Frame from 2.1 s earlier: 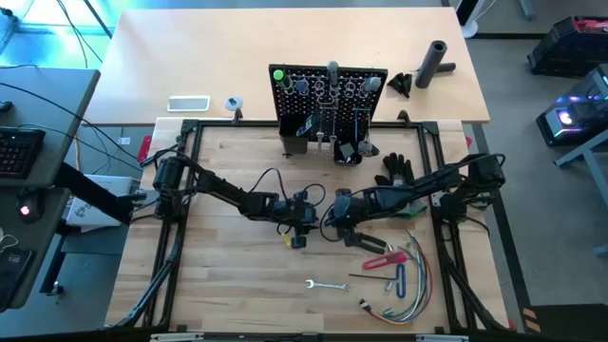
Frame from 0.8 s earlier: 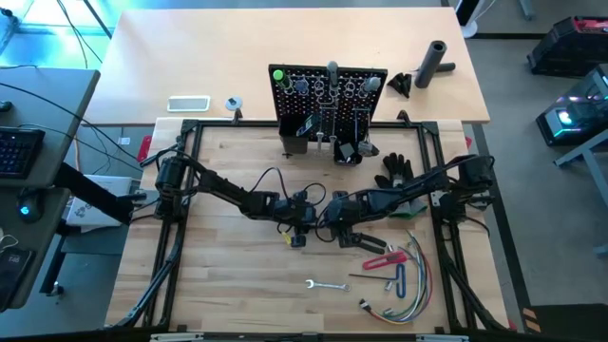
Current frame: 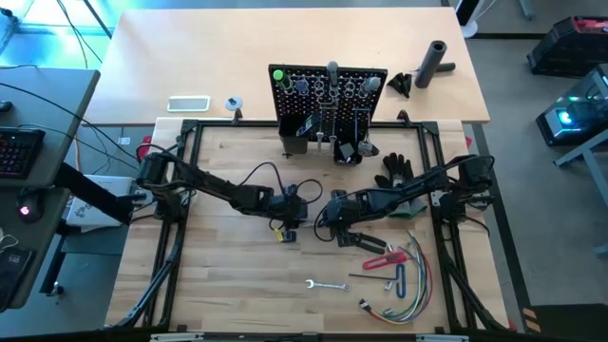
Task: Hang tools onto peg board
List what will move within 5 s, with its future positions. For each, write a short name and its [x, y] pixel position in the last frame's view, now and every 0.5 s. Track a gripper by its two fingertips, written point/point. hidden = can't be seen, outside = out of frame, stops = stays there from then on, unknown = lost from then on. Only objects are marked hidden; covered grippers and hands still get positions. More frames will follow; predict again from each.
robot's left gripper: [305, 213]/[305, 220] [303, 216]/[303, 223] [301, 217]/[301, 224] [303, 216]/[303, 223] [303, 216]/[303, 223] [304, 216]/[304, 223] [305, 214]/[305, 221] [315, 217]/[315, 223] [321, 217]/[320, 225] [318, 216]/[318, 217] [318, 217]/[318, 218]

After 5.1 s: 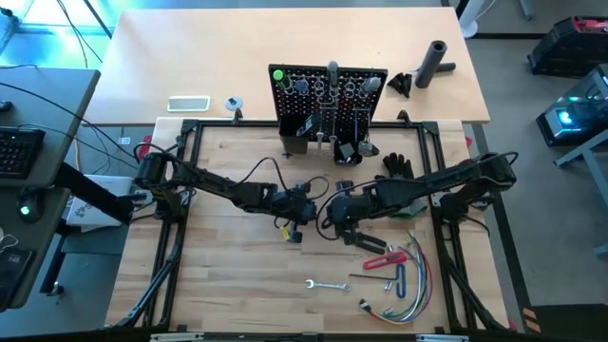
small silver wrench: [316, 223] [317, 224] [320, 223] [323, 224] [325, 225] [325, 225] [324, 227] [327, 223] [343, 203] [364, 179] [386, 157]
robot's left gripper: [318, 217]/[318, 218] [316, 212]/[315, 212] [316, 216]/[316, 217] [316, 222]/[316, 222] [320, 224]/[320, 224] [322, 221]/[322, 221] [324, 222]/[322, 222] [319, 200]/[317, 203] [305, 170]/[305, 176] [298, 168]/[300, 178] [298, 176]/[299, 185]
robot's right gripper: [333, 221]/[332, 212] [334, 229]/[334, 220] [329, 231]/[330, 222] [326, 240]/[325, 232] [324, 246]/[322, 238] [326, 245]/[326, 244] [326, 242]/[326, 242] [336, 232]/[336, 232] [350, 213]/[350, 213] [373, 188]/[373, 188] [389, 167]/[389, 167]

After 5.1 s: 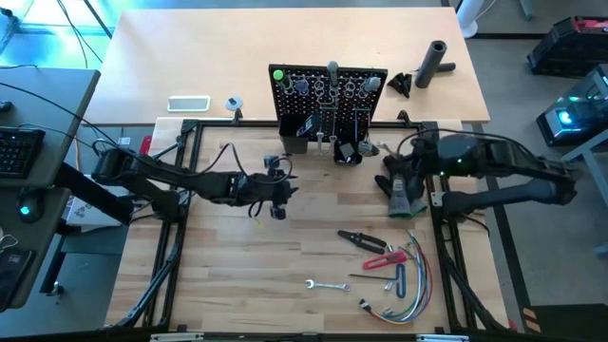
small silver wrench: [390, 152] [394, 146] [380, 146] [366, 145] [351, 144] [372, 146] [392, 147] [378, 150] [356, 152] [333, 155] [327, 153]
robot's left gripper: [297, 177]/[298, 187] [299, 190]/[300, 199] stops
robot's right gripper: [391, 163]/[391, 163] [395, 156]/[395, 156] [382, 141]/[382, 141] [364, 145]/[364, 145] [355, 152]/[355, 152] [371, 142]/[371, 142] [391, 148]/[391, 148] [368, 176]/[368, 176] [345, 177]/[345, 177] [327, 170]/[327, 170] [318, 162]/[318, 162]

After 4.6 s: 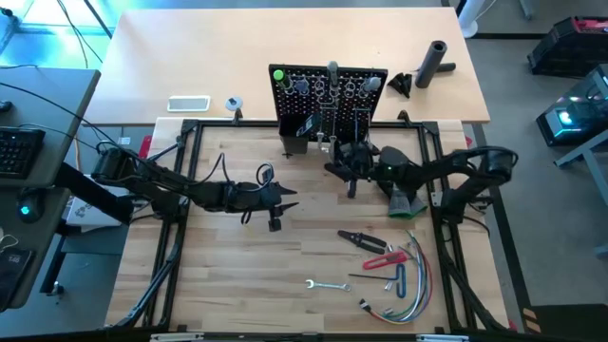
small silver wrench: [329, 156] [326, 152] [324, 148] [323, 145] stops
robot's left gripper: [297, 193]/[299, 203] [297, 194]/[298, 203] [297, 194]/[298, 203] [297, 194]/[298, 203] [297, 194]/[298, 203] [296, 195]/[298, 204] [297, 201]/[298, 210] [295, 234]/[293, 243] [309, 270]/[306, 279] [315, 266]/[312, 275] [315, 252]/[313, 261]
robot's right gripper: [324, 167]/[324, 167] [318, 161]/[318, 161] [320, 155]/[320, 155] [321, 153]/[321, 152] [319, 156]/[321, 152] [317, 166]/[319, 160] [322, 183]/[322, 176] [336, 242]/[332, 235] [348, 290]/[344, 282] [344, 288]/[342, 281] [334, 263]/[334, 260]

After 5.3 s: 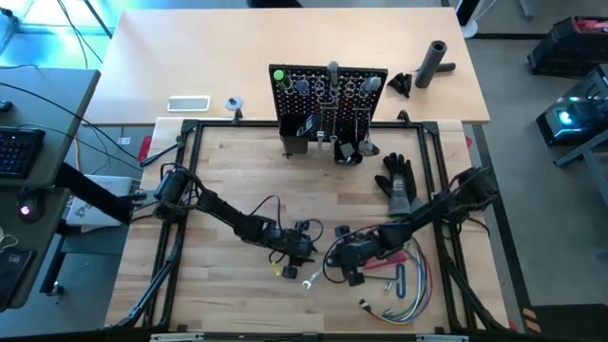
large silver wrench: [319, 273] [315, 272] [315, 268] [312, 253] [309, 243] [309, 240] [308, 237] stops
robot's left gripper: [314, 250]/[313, 259] [312, 243]/[310, 252] [311, 241]/[309, 250] [308, 235]/[307, 244] [308, 225]/[307, 235] [304, 234]/[303, 243] [300, 235]/[300, 237] stops
robot's right gripper: [333, 264]/[331, 260] [329, 269]/[326, 258] [327, 266]/[323, 259] [324, 246]/[324, 245] [323, 237]/[323, 237] [323, 238]/[323, 237] [322, 238]/[322, 237] [323, 236]/[323, 236] [326, 237]/[326, 236] stops

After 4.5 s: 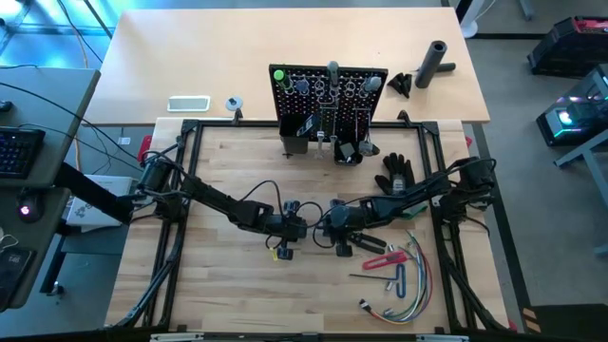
robot's right gripper: [326, 238]/[326, 237] [326, 241]/[326, 241] [327, 244]/[326, 240] [326, 241]/[326, 240] [327, 243]/[326, 236] [334, 245]/[333, 235] [334, 247]/[333, 237] [334, 246]/[334, 245] [332, 247]/[332, 247] [332, 241]/[332, 241] [330, 242]/[330, 242]

